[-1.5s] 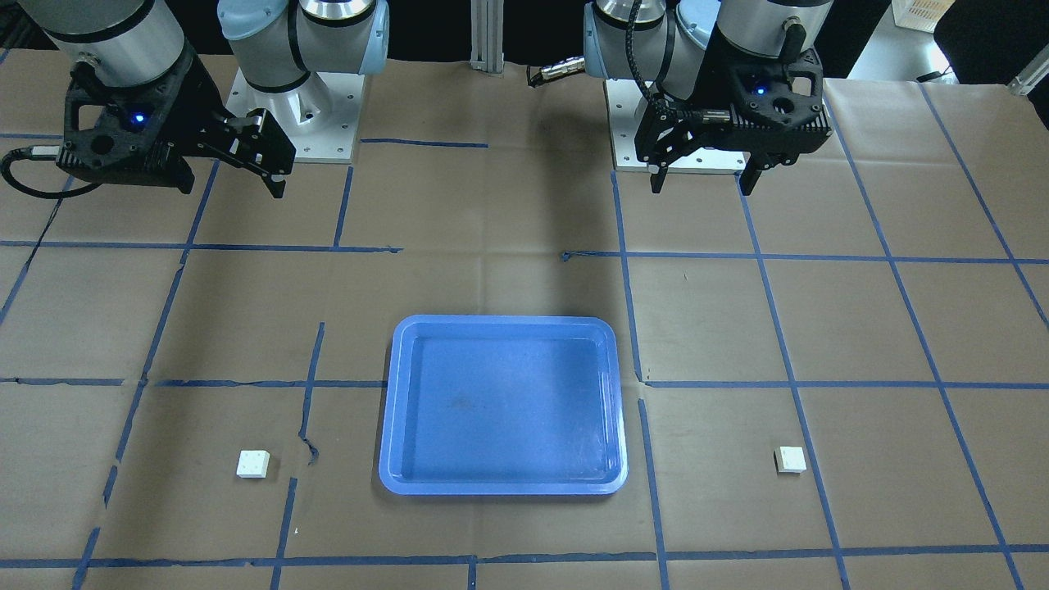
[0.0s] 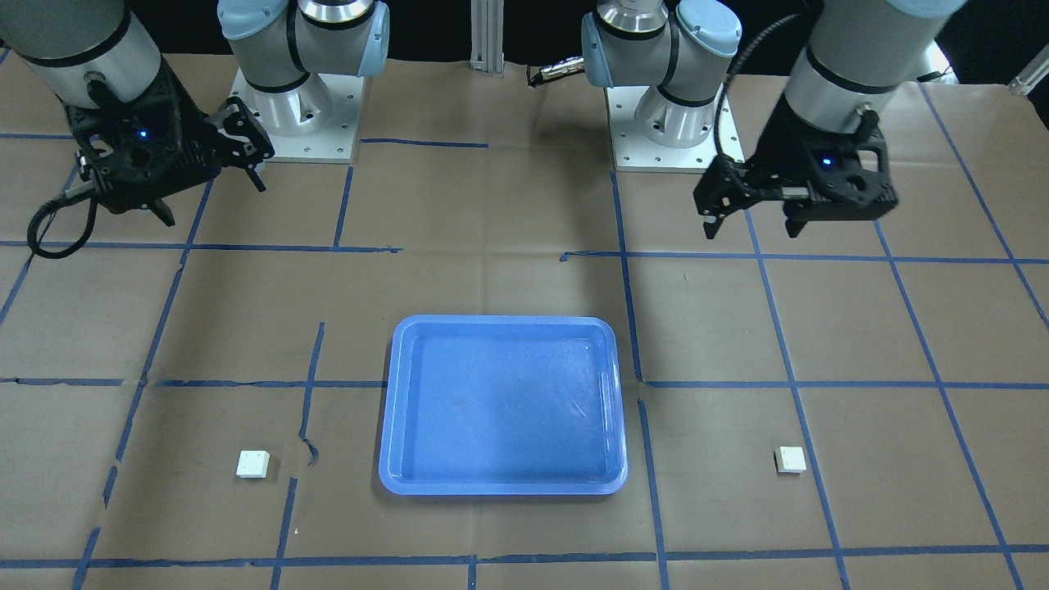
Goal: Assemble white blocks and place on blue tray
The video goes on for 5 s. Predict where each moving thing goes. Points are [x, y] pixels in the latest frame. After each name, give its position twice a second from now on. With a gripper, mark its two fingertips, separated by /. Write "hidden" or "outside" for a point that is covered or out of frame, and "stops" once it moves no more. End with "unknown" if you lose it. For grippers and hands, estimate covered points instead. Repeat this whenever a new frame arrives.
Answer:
white block: [252, 464] [252, 464] [252, 464] [252, 464] [252, 464] [252, 464] [253, 462] [253, 459] [254, 457] [246, 457] [231, 460]
white block: [790, 459] [790, 459] [790, 459] [790, 459] [781, 456] [772, 453] [717, 438] [632, 414] [547, 390] [510, 384] [508, 391]
robot's left gripper: [784, 234]/[709, 234] [839, 330]/[773, 327] [827, 425]/[766, 420] [811, 450]/[755, 443] [802, 456]/[763, 451] [794, 456]/[771, 453] [706, 435]/[683, 426] [580, 403]/[564, 386] [531, 390]/[525, 369] [514, 396]/[511, 375] [513, 402]/[510, 379]
robot's right gripper: [258, 189]/[176, 221] [195, 220]/[142, 286] [116, 312]/[92, 389] [154, 366]/[133, 445] [211, 395]/[190, 468] [244, 418]/[229, 484] [255, 422]/[242, 486] [263, 421]/[252, 478] [260, 430]/[251, 478] [259, 445]/[254, 470] [239, 449]/[232, 475]

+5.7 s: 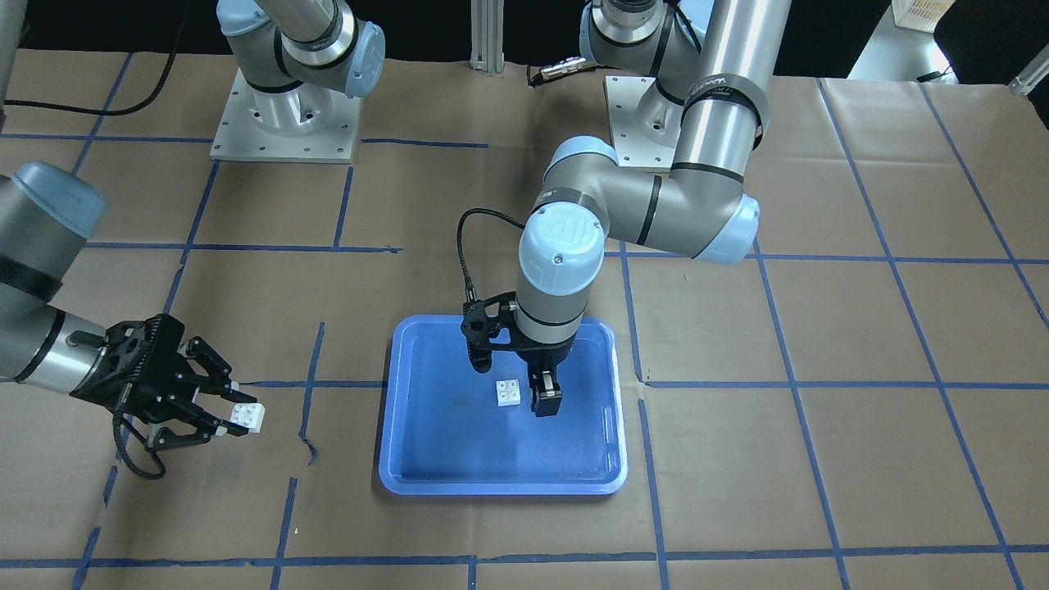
white block: [247, 418] [324, 411] [400, 405] [476, 398] [480, 395] [484, 392] stops
robot's left gripper: [535, 405]/[526, 354] [587, 335]/[567, 278] [644, 245]/[606, 187] [721, 208]/[654, 170] [732, 188]/[653, 178] [732, 184]/[654, 182] [734, 182]/[655, 180] stops
robot's right gripper: [257, 406]/[250, 431] [337, 406]/[330, 430] [442, 400]/[436, 423] [482, 390]/[479, 412] [485, 385]/[482, 406] [489, 382]/[486, 403] stops

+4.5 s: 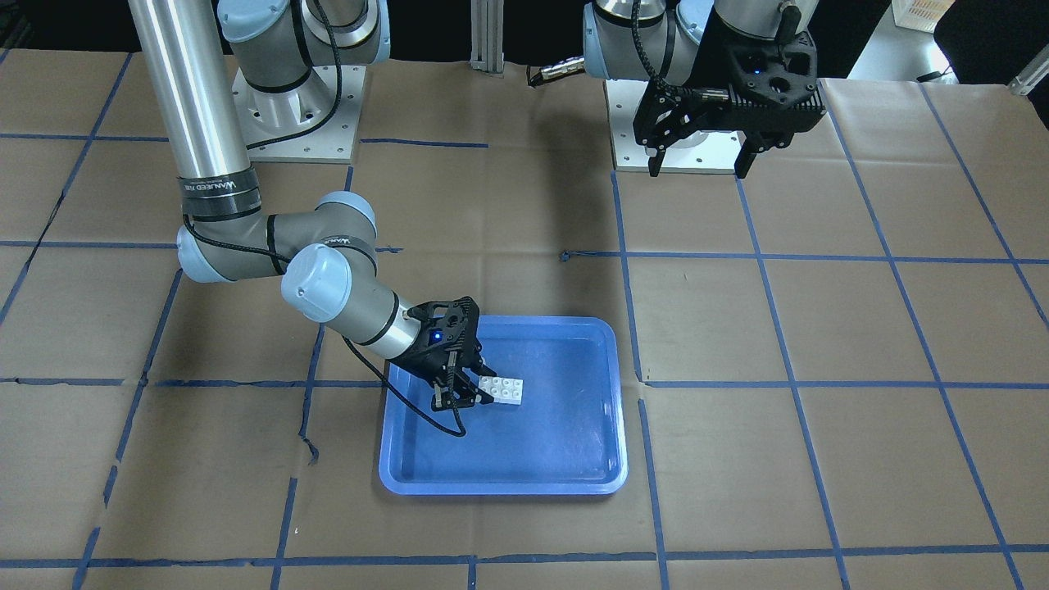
robot's right gripper: [493, 379]/[490, 399] [494, 377]/[491, 400] [494, 377]/[491, 400] [494, 373]/[488, 404] [480, 359]/[459, 414] [448, 349]/[412, 404] [370, 338]/[310, 385] [294, 289]/[211, 301] [278, 223]/[192, 218] [282, 209]/[199, 203] [285, 206]/[203, 200]

